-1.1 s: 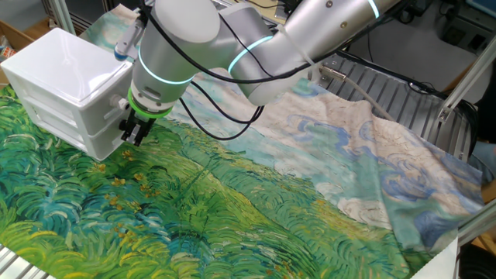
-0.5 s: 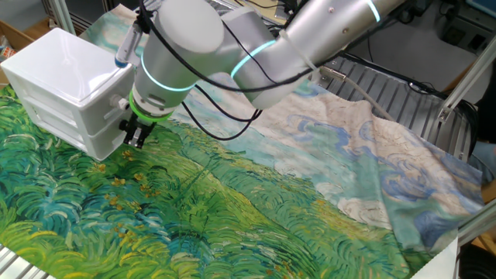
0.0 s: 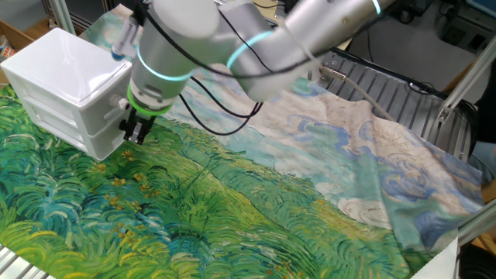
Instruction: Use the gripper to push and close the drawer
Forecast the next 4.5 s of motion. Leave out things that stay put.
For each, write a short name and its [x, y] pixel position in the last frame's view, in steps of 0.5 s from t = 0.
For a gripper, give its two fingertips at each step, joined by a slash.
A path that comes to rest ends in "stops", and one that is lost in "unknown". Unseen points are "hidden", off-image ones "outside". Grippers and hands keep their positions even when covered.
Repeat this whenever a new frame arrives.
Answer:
gripper: [133, 137]/[133, 137] [138, 138]/[138, 138] [147, 139]/[147, 139] [160, 140]/[160, 140] [158, 145]/[158, 145] stops

